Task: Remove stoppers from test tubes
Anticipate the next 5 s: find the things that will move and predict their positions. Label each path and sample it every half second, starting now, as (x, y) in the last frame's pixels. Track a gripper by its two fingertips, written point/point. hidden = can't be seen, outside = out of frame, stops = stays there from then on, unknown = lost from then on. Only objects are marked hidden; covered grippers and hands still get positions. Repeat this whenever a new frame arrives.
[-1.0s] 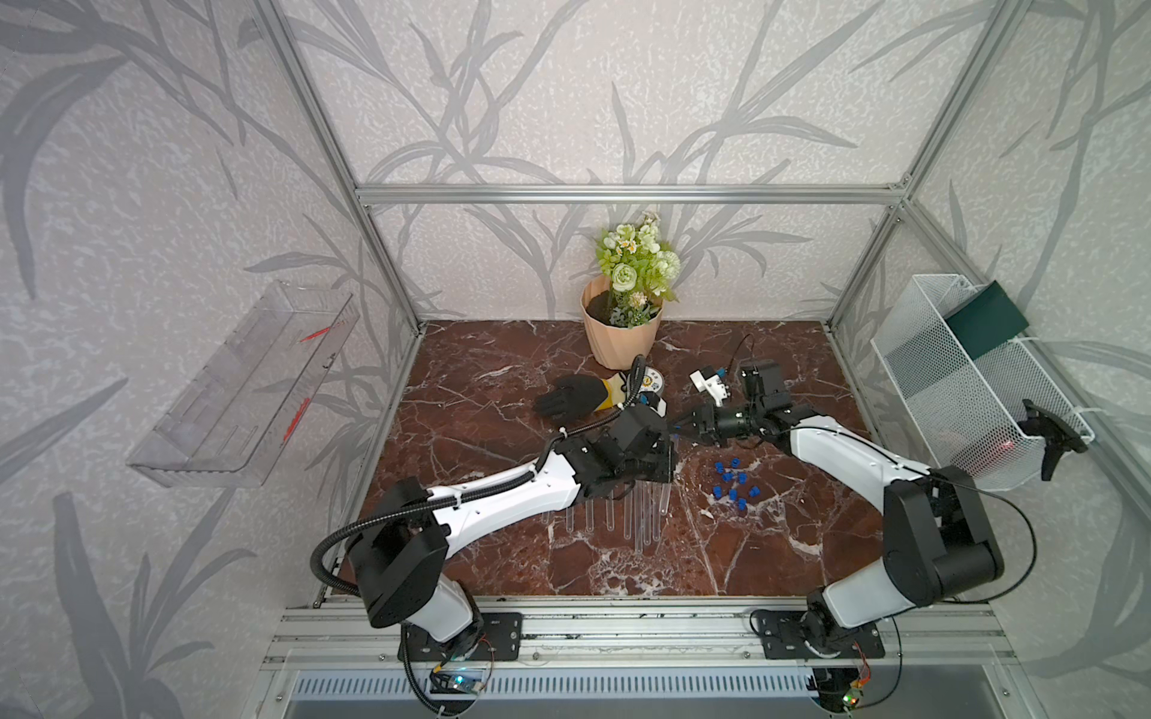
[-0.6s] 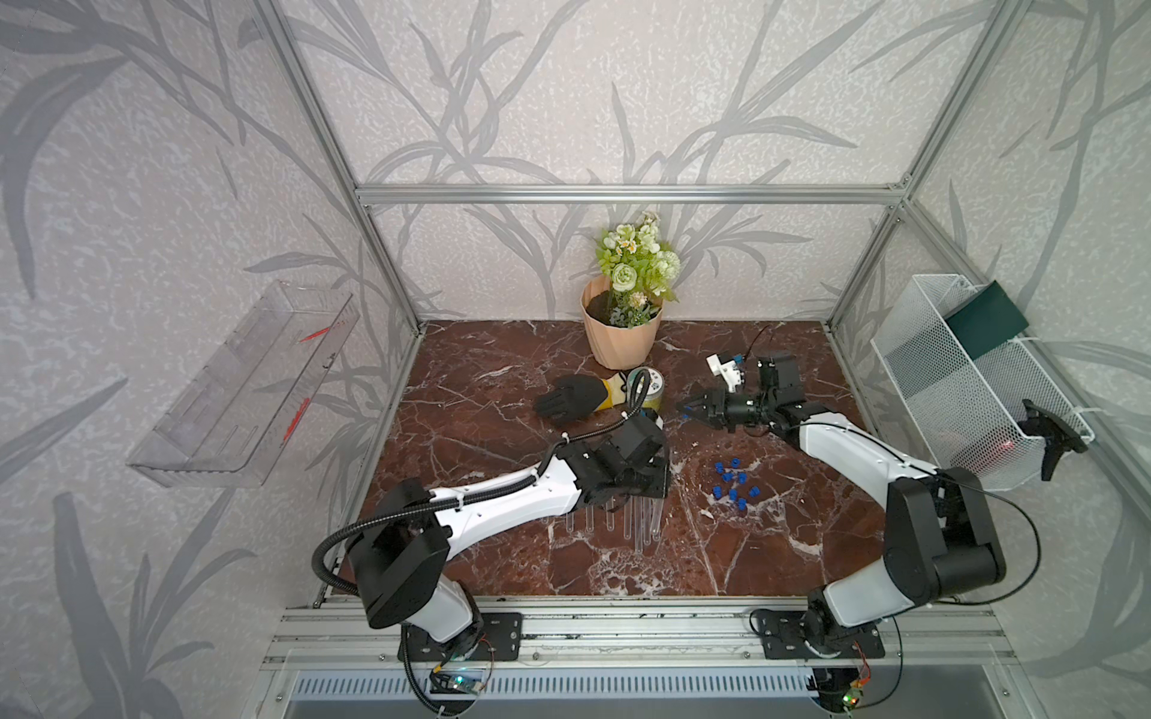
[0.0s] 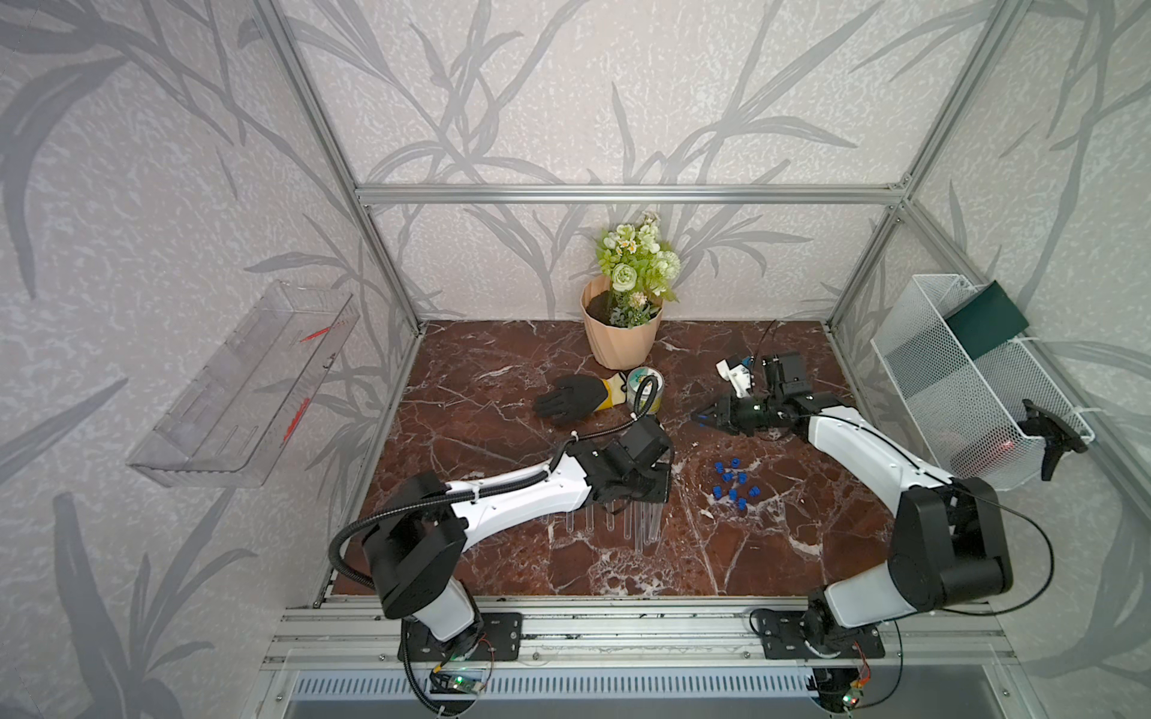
blue stopper: (694, 419) (736, 439) (736, 441) (738, 442) (742, 447) (750, 460) (754, 467) stops
robot's left gripper: (662, 485)/(666, 486) (685, 484)/(689, 484) (670, 492)/(676, 493) (664, 496)/(675, 498) (660, 494)/(672, 495) (657, 476)/(670, 478) (648, 481)/(663, 484) (633, 478)/(656, 481) (573, 454)/(622, 458) (450, 458)/(501, 447) (449, 452)/(494, 445)
robot's right gripper: (691, 415)/(694, 417) (731, 434)/(734, 436) (733, 438)/(737, 440) (735, 439)/(738, 441) (737, 439)/(741, 441) (743, 457)/(747, 458) (747, 464)/(751, 465) (744, 463)/(754, 466) (739, 445)/(767, 450) (752, 426)/(794, 430) (741, 449)/(780, 444)

